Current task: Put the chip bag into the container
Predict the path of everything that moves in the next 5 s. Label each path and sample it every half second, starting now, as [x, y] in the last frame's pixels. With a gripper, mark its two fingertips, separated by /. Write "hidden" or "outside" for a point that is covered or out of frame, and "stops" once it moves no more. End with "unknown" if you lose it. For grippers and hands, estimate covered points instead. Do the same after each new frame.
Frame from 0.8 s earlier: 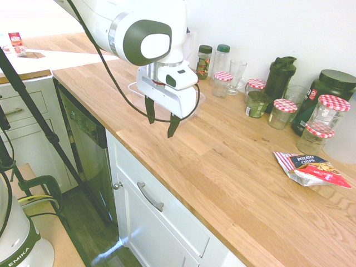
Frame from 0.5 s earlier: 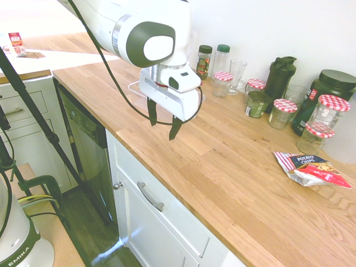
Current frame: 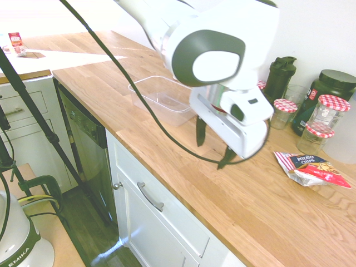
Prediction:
potato chip bag: [309, 170] [309, 170] [309, 170] [309, 169] [308, 170] [305, 171] [308, 165] [294, 125] [246, 76] [200, 64] [187, 73]
robot gripper: [199, 146]/[218, 169] [258, 167]/[277, 198] [280, 169]/[299, 200] [295, 171]/[312, 197] [300, 174]/[311, 190] [304, 181]/[307, 188] [311, 171]/[313, 173] [297, 119]/[299, 119] [244, 65]/[245, 66] [197, 55]/[198, 55] [182, 66]/[184, 66]

